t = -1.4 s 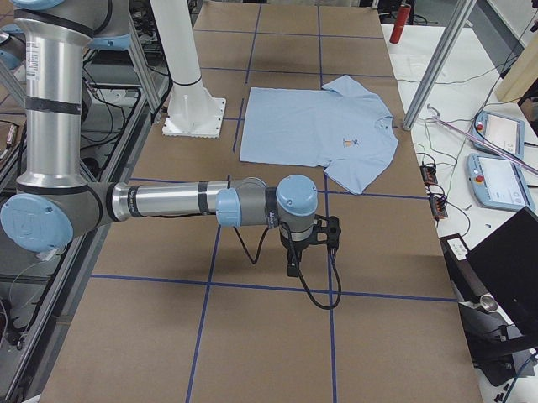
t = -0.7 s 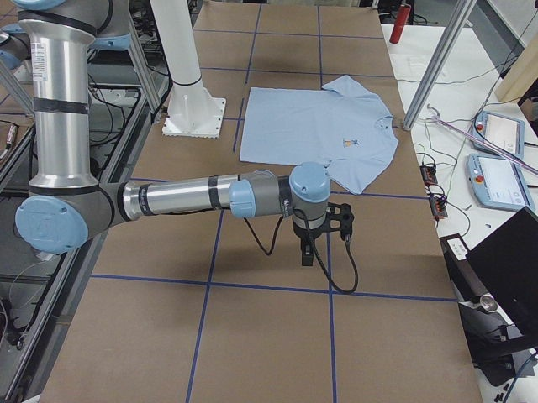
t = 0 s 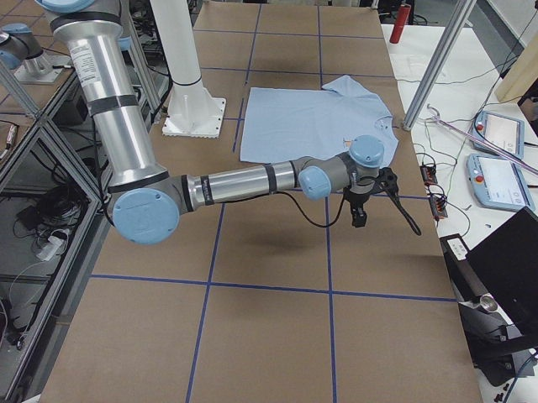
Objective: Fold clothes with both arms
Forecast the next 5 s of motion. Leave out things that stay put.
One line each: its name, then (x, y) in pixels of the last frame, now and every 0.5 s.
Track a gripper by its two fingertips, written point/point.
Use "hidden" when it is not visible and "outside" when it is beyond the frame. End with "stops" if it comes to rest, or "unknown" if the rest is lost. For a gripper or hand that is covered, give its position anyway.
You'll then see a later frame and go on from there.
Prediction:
robot's left gripper: outside/(330, 7) (339, 7)/(331, 14) (342, 8)/(334, 14) (344, 7)/(335, 13) (344, 6)/(336, 13) (345, 6)/(336, 13) (345, 6)/(336, 13) (345, 6)/(337, 13) (347, 5)/(339, 12) (350, 15)/(345, 22) (344, 49)/(344, 56)
robot's right gripper: (350, 198)/(358, 221) (359, 184)/(367, 204) (355, 180)/(364, 198) (353, 184)/(361, 199) (354, 190)/(358, 197) (359, 185)/(359, 185) (355, 160)/(355, 160) (360, 143)/(360, 143) (364, 136)/(366, 140) (361, 122)/(366, 136) (347, 117)/(349, 132)

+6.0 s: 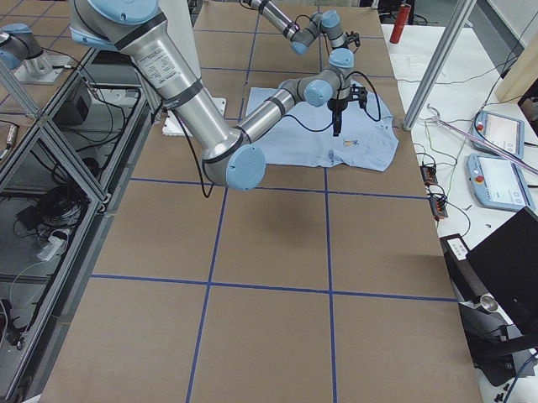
robot's left gripper: (348, 67)/(350, 76) (347, 71)/(349, 79) (347, 75)/(348, 80) (347, 76)/(348, 80) (348, 78)/(348, 78) (350, 85)/(350, 85) (353, 103)/(353, 103) (353, 106)/(354, 107) (347, 96)/(350, 104) (329, 74)/(329, 83) (315, 56)/(314, 65)
robot's right gripper: (334, 120)/(335, 136) (334, 120)/(336, 136) (335, 120)/(336, 136) (335, 121)/(336, 137) (335, 121)/(336, 137) (335, 123)/(336, 139) (334, 126)/(335, 142) (333, 130)/(334, 146) (327, 130)/(327, 146) (297, 134)/(297, 151) (264, 139)/(262, 156)

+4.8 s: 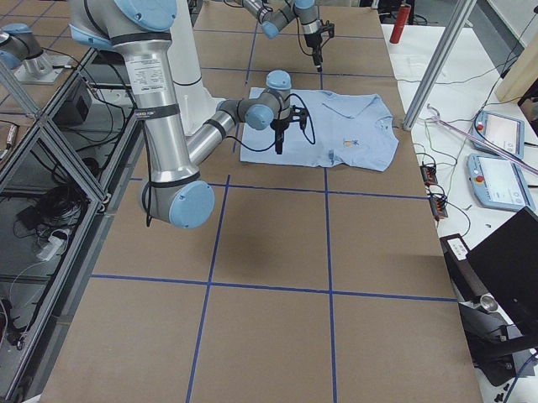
robot's left gripper: (319, 60)/(318, 69) (313, 54)/(312, 62) (313, 53)/(311, 61) (313, 54)/(311, 62) (313, 54)/(312, 62) (313, 54)/(311, 62) (312, 56)/(311, 64) (285, 71)/(289, 78) (257, 82)/(263, 91) (252, 84)/(258, 92) (252, 88)/(255, 92)
robot's right gripper: (275, 138)/(274, 154) (246, 142)/(243, 158) (241, 150)/(237, 165) (244, 152)/(241, 166) (244, 155)/(241, 166) (243, 157)/(242, 159) (244, 155)/(244, 156) (246, 145)/(246, 145) (250, 141)/(249, 142) stops

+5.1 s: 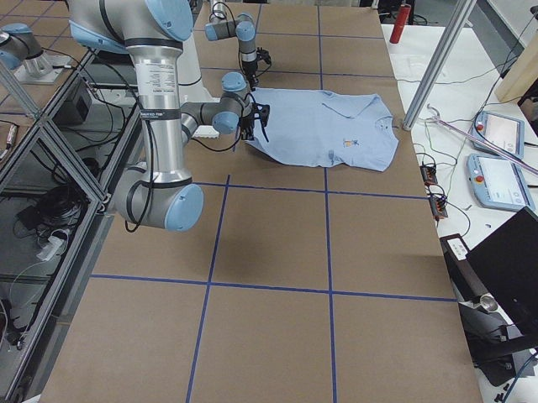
light blue T-shirt: (321, 128) (313, 126) (306, 123) (301, 121) (308, 124) (316, 124) (323, 124) (327, 123) stops
robot's left gripper: (253, 89)/(254, 92) (254, 88)/(254, 88) (247, 75)/(247, 75) (232, 66)/(232, 66) (247, 61)/(247, 61) (281, 59)/(281, 59) (316, 62)/(316, 62) (345, 70)/(345, 71) (350, 76)/(350, 76) (350, 78)/(351, 78) (347, 79)/(349, 82)
robot's right gripper: (252, 139)/(252, 140) (252, 137)/(252, 137) (240, 127)/(240, 128) (225, 120)/(224, 121) (249, 121)/(249, 121) (294, 121)/(294, 121) (326, 127)/(326, 127) (350, 136)/(350, 136) (358, 145)/(358, 146) (359, 144)/(359, 145) (351, 144)/(349, 147)

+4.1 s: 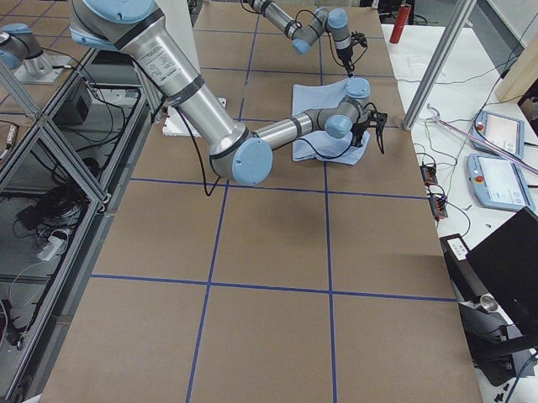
light blue T-shirt: (329, 123) (329, 124) (329, 124) (330, 124) (330, 124) (330, 124) (321, 128) (306, 135) (292, 142) (278, 147) (266, 151)
robot's left gripper: (351, 76)/(351, 76) (350, 79)/(350, 79) (347, 78)/(349, 82) (342, 68)/(348, 77) (339, 63)/(344, 72) (339, 63)/(344, 72) (339, 63)/(344, 72) (338, 63)/(344, 72) (338, 63)/(343, 71) (331, 65)/(336, 74) (314, 75)/(319, 83)
robot's right gripper: (359, 146)/(359, 146) (358, 144)/(358, 144) (350, 144)/(349, 149) (338, 136)/(334, 153) (304, 143)/(301, 161) (299, 150)/(296, 164) (300, 156)/(299, 159) (295, 153)/(295, 154) (252, 160)/(252, 160) (209, 164)/(209, 164) (218, 144)/(216, 155)

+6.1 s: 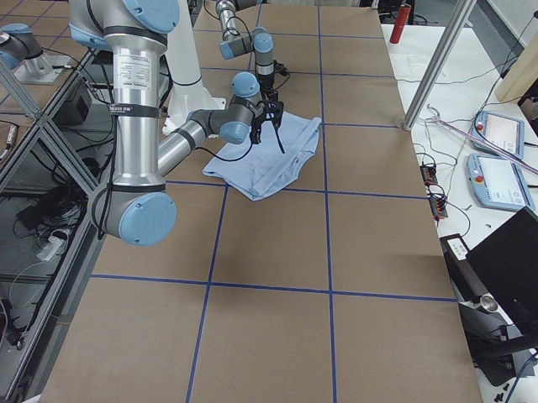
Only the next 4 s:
light blue T-shirt: (266, 151) (268, 149) (270, 147) (284, 137) (301, 127) (309, 125) stops
robot's left gripper: (264, 102)/(273, 109) (269, 106)/(271, 107) (277, 103)/(277, 103) (303, 95)/(304, 95) (336, 94)/(336, 94) (357, 98)/(357, 98) (360, 92)/(363, 97) (348, 79)/(352, 87) (339, 67)/(342, 76)
robot's right gripper: (263, 121)/(259, 141) (264, 121)/(260, 141) (264, 121)/(260, 142) (264, 122)/(260, 142) (266, 123)/(262, 144) (268, 124)/(264, 144) (275, 126)/(271, 145) (280, 117)/(279, 134) (269, 117)/(273, 129)

